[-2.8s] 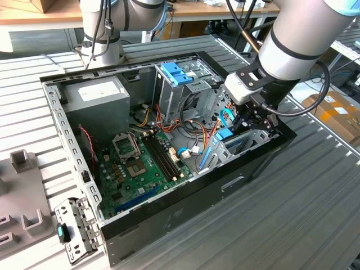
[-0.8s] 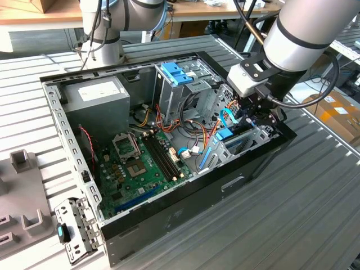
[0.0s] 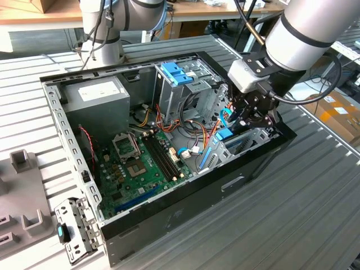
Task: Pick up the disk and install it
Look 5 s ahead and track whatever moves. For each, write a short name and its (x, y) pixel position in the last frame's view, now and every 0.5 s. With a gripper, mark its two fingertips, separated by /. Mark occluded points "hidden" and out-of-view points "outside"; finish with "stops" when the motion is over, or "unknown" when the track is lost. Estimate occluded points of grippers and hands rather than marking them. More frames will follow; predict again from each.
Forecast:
black power connector with coloured wires: (242, 125) (242, 125) (242, 125) (243, 123) (244, 122) (245, 120) (245, 120) (245, 119) (245, 117) (246, 115) (246, 114)
gripper: (233, 120)/(237, 125) (232, 121)/(235, 126) (233, 120)/(237, 125) (238, 118)/(241, 123) (243, 116)/(246, 120) (243, 115)/(247, 120) (243, 115)/(247, 120) (243, 115)/(247, 120) (244, 114)/(247, 118) (243, 112)/(247, 117) (243, 110)/(247, 115)

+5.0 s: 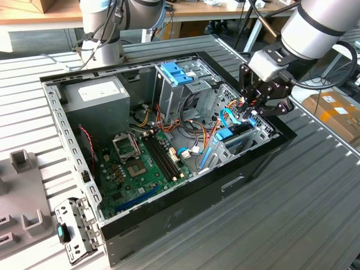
black power connector with coloured wires: (246, 114) (247, 113) (248, 112) (249, 111) (250, 110) (252, 109) (253, 108) (255, 106) (257, 105) stops
gripper: (243, 110)/(247, 115) (243, 109)/(247, 114) (244, 109)/(248, 113) (247, 108)/(251, 112) (248, 108)/(252, 112) (249, 107)/(254, 111) (250, 105)/(255, 109) (252, 102)/(257, 107) stops

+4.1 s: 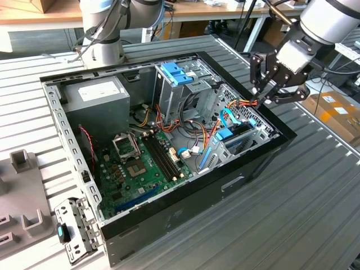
gripper: (253, 101)/(258, 105) (252, 101)/(257, 105) (252, 102)/(257, 105) (258, 100)/(263, 103) (260, 98)/(266, 101) (259, 98)/(265, 101) (258, 98)/(264, 100) (258, 98)/(264, 99) (260, 100)/(265, 101) (262, 103)/(268, 104) (261, 102)/(267, 104)

